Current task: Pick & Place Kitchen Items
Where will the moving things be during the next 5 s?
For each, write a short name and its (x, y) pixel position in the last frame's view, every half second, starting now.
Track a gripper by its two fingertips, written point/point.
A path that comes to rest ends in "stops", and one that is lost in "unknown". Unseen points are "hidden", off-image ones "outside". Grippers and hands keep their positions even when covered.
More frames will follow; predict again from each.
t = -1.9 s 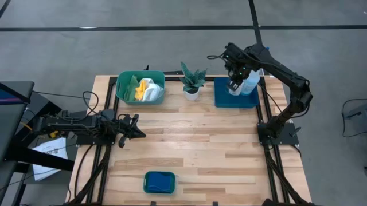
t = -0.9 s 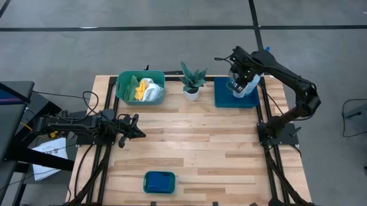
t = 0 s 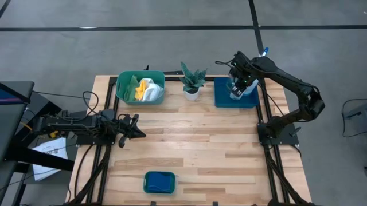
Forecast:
robot's right gripper: (239, 87)/(241, 84) (238, 88)/(245, 81) (237, 83)/(246, 77) (222, 88)/(228, 84) (193, 106)/(193, 106) (174, 123)/(174, 123) (197, 127)/(197, 127) (217, 121)/(217, 121) (224, 122)/(224, 122) (228, 124)/(228, 124) (231, 123)/(231, 123)

